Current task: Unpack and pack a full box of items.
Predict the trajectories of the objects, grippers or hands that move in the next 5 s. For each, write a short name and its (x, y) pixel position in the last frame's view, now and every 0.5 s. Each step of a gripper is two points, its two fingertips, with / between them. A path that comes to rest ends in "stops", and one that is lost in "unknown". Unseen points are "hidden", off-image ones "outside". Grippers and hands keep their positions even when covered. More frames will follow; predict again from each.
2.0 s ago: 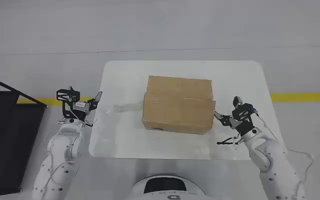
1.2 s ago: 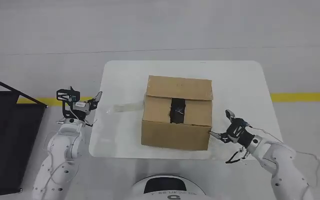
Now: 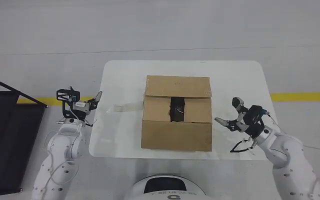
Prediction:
robot's right gripper: (214, 121)/(233, 98) (202, 104)/(224, 87) (205, 77)/(228, 68) (199, 66)/(221, 63) (206, 61)/(226, 57) (217, 82)/(238, 68) (200, 92)/(207, 75) (173, 102)/(179, 94) (159, 100)/(162, 96) (148, 100)/(152, 92) (127, 102)/(139, 94)

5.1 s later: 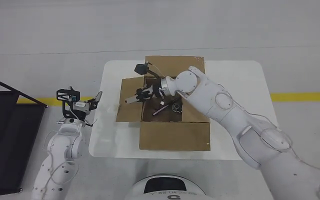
robot's left gripper: (70, 88)/(103, 93) (71, 88)/(104, 92) (76, 72)/(115, 83) (97, 67)/(133, 82) (101, 82)/(127, 98) (121, 84)/(143, 102) (128, 77)/(153, 100) (153, 82)/(174, 108) (164, 85)/(178, 110) (177, 74)/(194, 100) (198, 70)/(212, 100)
robot's right gripper: (126, 103)/(139, 95) (126, 98)/(137, 89) (183, 85)/(182, 71) (227, 89)/(222, 76) (227, 89)/(222, 76) (227, 89)/(222, 76) (223, 83)/(218, 78) (222, 79)/(216, 79) (226, 80)/(223, 89) (218, 85)/(211, 96) (243, 82)/(219, 94)

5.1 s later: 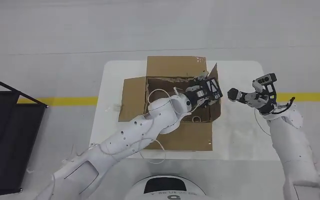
robot's left gripper: (202, 70)/(216, 101) (212, 76)/(222, 105) (206, 61)/(221, 89) (172, 51)/(198, 75) (131, 59)/(161, 78) (96, 80)/(126, 92) (87, 87)/(117, 97) stops
robot's right gripper: (255, 81)/(227, 92) (305, 93)/(262, 95) (263, 88)/(238, 96) (245, 90)/(231, 103) (228, 89)/(224, 104) (232, 78)/(222, 86) (188, 73)/(194, 84) (188, 74)/(195, 85) (174, 86)/(190, 97) (170, 91)/(191, 98) (172, 91)/(197, 94)

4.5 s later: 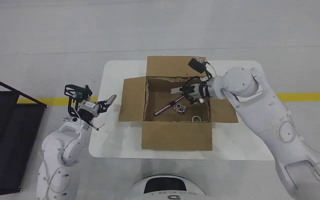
small metal fitting: (181, 109) (181, 109) (181, 109) (181, 109) (181, 109) (181, 109) (181, 108) (186, 104) (191, 100) (197, 96) (214, 95)
robot's right gripper: (170, 91)/(191, 98) (172, 91)/(197, 94) (164, 103)/(189, 103) (170, 109)/(189, 111) (182, 111)/(193, 113) (180, 109)/(191, 111) (179, 109)/(188, 112) (182, 111)/(182, 111) (179, 105)/(180, 105) (196, 97)/(197, 97) (201, 97)/(201, 97)

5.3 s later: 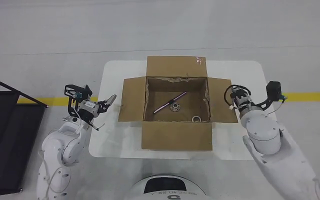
small metal fitting: (237, 94) (257, 112) (257, 111) (257, 111) (257, 110) (257, 110) hidden hidden hidden hidden (257, 110)
robot's right gripper: (235, 88)/(235, 89) (259, 106)/(259, 107) (257, 108)/(257, 108) (259, 112)/(259, 113) (256, 112)/(257, 113) (256, 107)/(260, 116) (265, 94)/(271, 115) (248, 74)/(258, 99) (211, 77)/(230, 96) (166, 104)/(191, 101) (158, 108)/(183, 98)

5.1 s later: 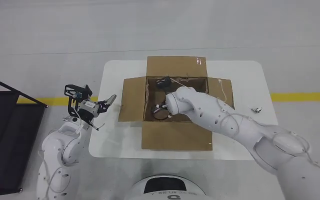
round metal flange: hidden (175, 107) (174, 107) (178, 97) (201, 92) (241, 99) (242, 104) (243, 108) stops
robot's right gripper: (158, 107)/(183, 98) (166, 105)/(178, 101) (169, 105)/(179, 102) (167, 96)/(170, 95) (203, 84)/(206, 84) (242, 98)/(244, 100) (244, 102)/(246, 104) (244, 105)/(247, 110) (244, 98)/(250, 107) (239, 85)/(247, 91) (227, 85)/(236, 89)

